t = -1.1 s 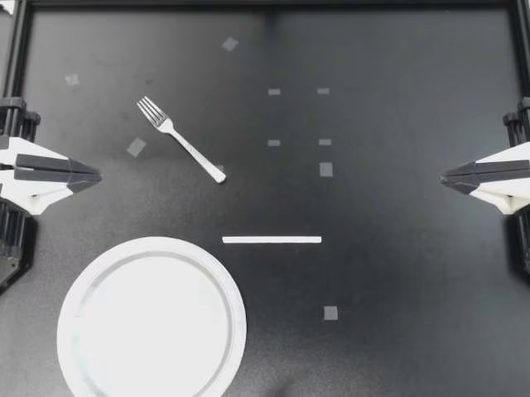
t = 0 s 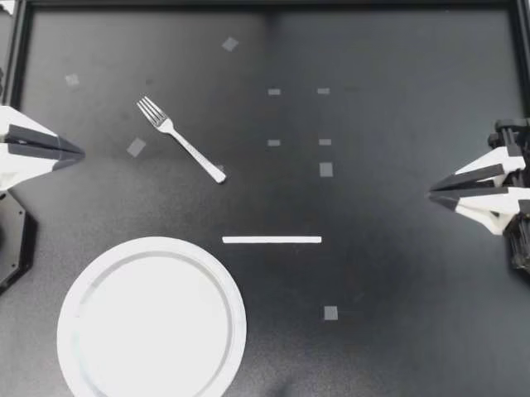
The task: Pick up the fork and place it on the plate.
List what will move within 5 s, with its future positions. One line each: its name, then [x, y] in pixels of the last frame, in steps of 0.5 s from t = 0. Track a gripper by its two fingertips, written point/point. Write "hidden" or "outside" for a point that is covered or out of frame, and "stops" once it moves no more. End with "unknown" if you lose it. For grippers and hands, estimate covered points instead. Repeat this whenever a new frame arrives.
silver fork: [181, 139] [181, 139] [181, 139] [181, 139] [181, 139] [181, 139] [181, 139] [181, 139] [184, 141] [205, 145] [254, 153]
robot's left gripper: [77, 152]/[76, 162] [80, 125]/[83, 188] [98, 89]/[104, 151] [162, 85]/[160, 137] [183, 112]/[174, 157] [190, 118]/[180, 160] [184, 118]/[176, 156] [183, 123]/[177, 152] [180, 134]/[178, 143] [189, 131]/[189, 136] [247, 166]/[248, 170]
robot's right gripper: [437, 203]/[434, 179] [440, 206]/[436, 175] [440, 206]/[436, 176] [440, 210]/[436, 180] [443, 211]/[439, 182] [443, 212]/[439, 184] [443, 214]/[439, 186] [444, 215]/[440, 187] [444, 215]/[440, 187] [443, 215]/[439, 186] [404, 181]/[411, 120]

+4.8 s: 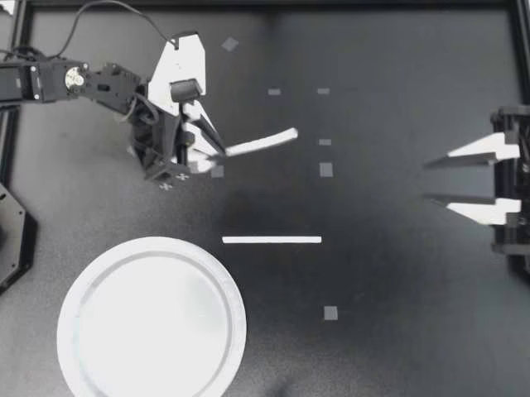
silver fork: [234, 151] [283, 156] [301, 148] [303, 161] [304, 161] [306, 166] [303, 215] [300, 264] [287, 272] [272, 270] [261, 265]
robot's left gripper: [223, 148]/[223, 153] [276, 160]/[277, 161] [296, 148]/[296, 147] [300, 162]/[300, 161] [300, 163]/[300, 161] [307, 157]/[306, 155] [267, 105]/[261, 146] [241, 114]/[231, 161] [261, 152]/[243, 205] [261, 170]/[239, 226] [260, 176]/[236, 233]
robot's right gripper: [429, 203]/[429, 157] [381, 135]/[390, 90] [360, 108]/[374, 83] [350, 107]/[363, 84] [355, 104]/[357, 101] [355, 110]/[356, 106] [364, 187]/[363, 179] [368, 249]/[365, 242] [324, 252]/[321, 245] [316, 256]/[315, 250] [313, 255]/[312, 249]

